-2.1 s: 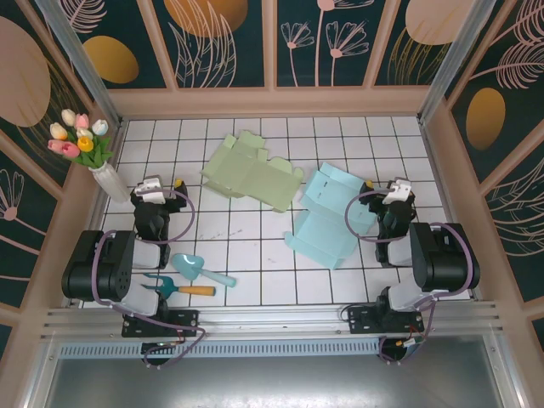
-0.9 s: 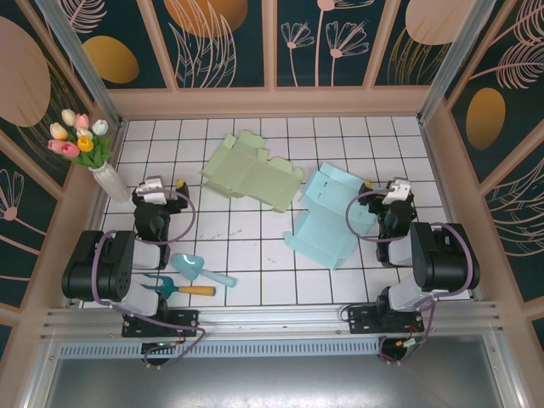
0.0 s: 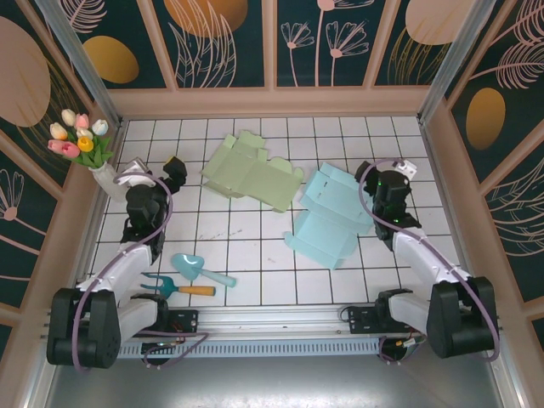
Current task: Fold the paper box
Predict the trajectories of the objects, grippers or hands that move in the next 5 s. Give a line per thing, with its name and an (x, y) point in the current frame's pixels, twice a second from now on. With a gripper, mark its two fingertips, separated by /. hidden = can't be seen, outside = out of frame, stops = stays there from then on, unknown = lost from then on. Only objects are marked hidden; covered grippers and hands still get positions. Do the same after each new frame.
green paper box: (251, 172) (251, 172) (251, 172) (251, 172) (251, 171) (242, 167) (229, 167) (247, 166) (253, 177) (258, 184) (260, 188)
light blue paper box: (333, 215) (333, 215) (333, 215) (333, 215) (333, 215) (335, 215) (341, 214) stops
robot's left gripper: (150, 171)/(173, 158) (186, 183)/(201, 168) (199, 185)/(213, 171) (197, 192)/(210, 178) (204, 190)/(209, 185) (197, 184)/(197, 184) (180, 185)/(181, 184) (199, 182)/(199, 182) (202, 179)/(202, 179) (207, 178)/(207, 179) (213, 179)/(213, 179)
robot's right gripper: (370, 165)/(395, 180) (317, 169)/(344, 175) (289, 181)/(316, 181) (278, 189)/(305, 187) (269, 195)/(295, 192) (274, 210)/(300, 209) (293, 215)/(319, 217) (304, 183)/(324, 183) (279, 146)/(292, 129) (281, 159)/(284, 141) (279, 162)/(280, 145)

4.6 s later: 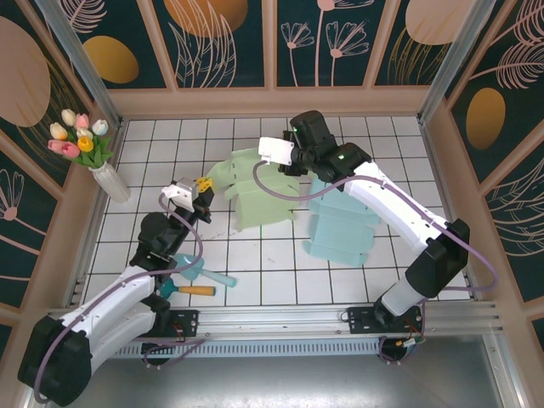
green paper box: (259, 185) (260, 188) (260, 189) (261, 190) (259, 188) (254, 173) (259, 170) (264, 187) (267, 199) (268, 203) (268, 206)
robot's left gripper: (210, 179)/(211, 179) (213, 179)/(213, 179) (213, 179)/(214, 179) (213, 179)/(214, 179) (213, 178)/(214, 179) (186, 165)/(188, 165) (229, 142)/(233, 141) (232, 146)/(236, 144) (246, 161)/(250, 159) (253, 157)/(256, 156) (246, 163)/(250, 161)
robot's right gripper: (281, 160)/(284, 142) (281, 160)/(281, 145) (284, 156)/(284, 147) (288, 153)/(288, 145) (288, 152)/(288, 152) (290, 147)/(290, 146) (296, 150)/(296, 149) (296, 166)/(297, 165) (295, 172)/(295, 171) (296, 176)/(296, 175) (298, 177)/(298, 177)

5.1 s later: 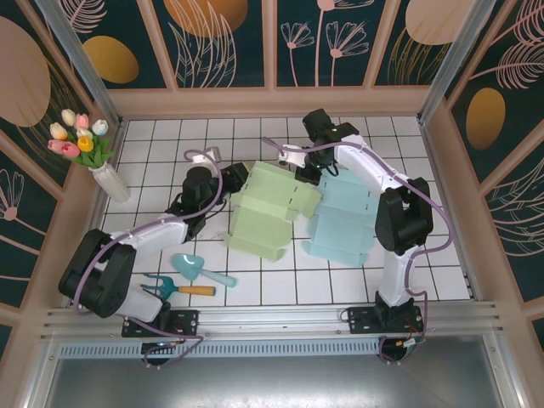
green paper box: (269, 207) (268, 206) (268, 206) (269, 207) (273, 210) (276, 211) (280, 212) (283, 212) stops
light blue paper box: (344, 214) (344, 214) (344, 214) (344, 214) (345, 214) (349, 214) (354, 213) (357, 212) stops
robot's left gripper: (239, 168)/(245, 165) (225, 190)/(237, 187) (229, 195)/(240, 192) (246, 192)/(253, 190) (238, 188)/(246, 186) (203, 198)/(212, 197) (206, 202)/(215, 202) (216, 205)/(224, 206) (226, 204)/(234, 206) (232, 203)/(240, 205) (236, 200)/(244, 203)

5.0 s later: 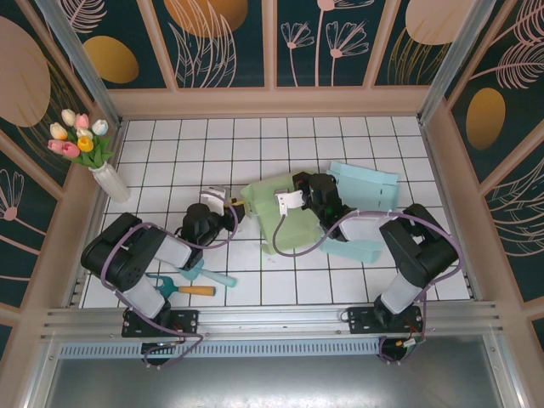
green paper box: (285, 212) (285, 212) (286, 212) (287, 211) (286, 211) (287, 211) (284, 210) (279, 210) (275, 209) stops
robot's left gripper: (236, 200)/(244, 203) (239, 200)/(247, 203) (242, 199)/(250, 202) (247, 199)/(255, 202) (246, 197)/(255, 198) (252, 197)/(261, 198) (252, 192)/(260, 193) (251, 191)/(259, 192) (247, 187)/(249, 187) (242, 191)/(250, 191) (246, 188)/(247, 188)

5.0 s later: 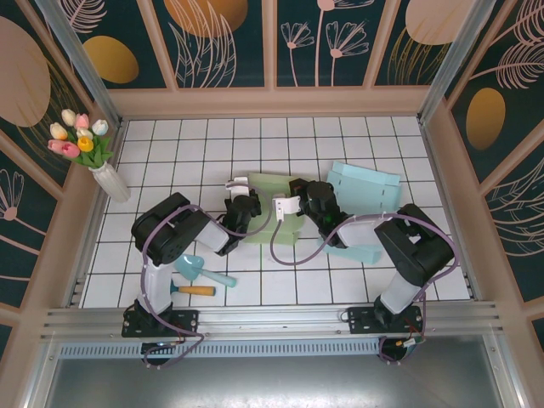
robot's right gripper: (291, 183)/(291, 182) (291, 182)/(291, 182) (291, 183)/(291, 182) (290, 183)/(290, 182) (292, 184)/(293, 178) (299, 163)/(311, 158) (290, 169)/(304, 171) (287, 174)/(299, 177) (279, 183)/(289, 185) (284, 189)/(295, 191) (289, 199)/(301, 200)

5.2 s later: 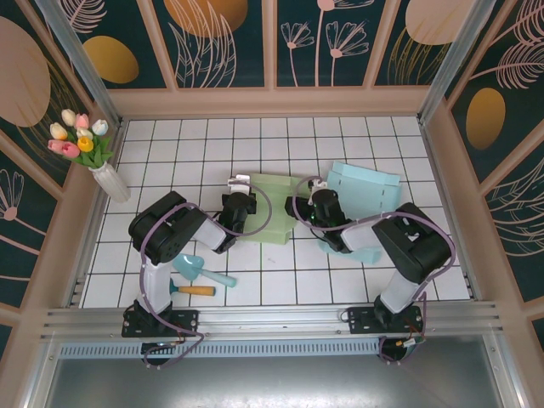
robot's right gripper: (289, 199)/(301, 200) (278, 195)/(289, 195) (286, 196)/(298, 195) (325, 186)/(340, 186) (322, 191)/(336, 190) (305, 193)/(319, 189) (299, 195)/(312, 190) (294, 195)/(307, 190) (287, 196)/(298, 191) (286, 196)/(296, 191) (295, 184)/(304, 182)

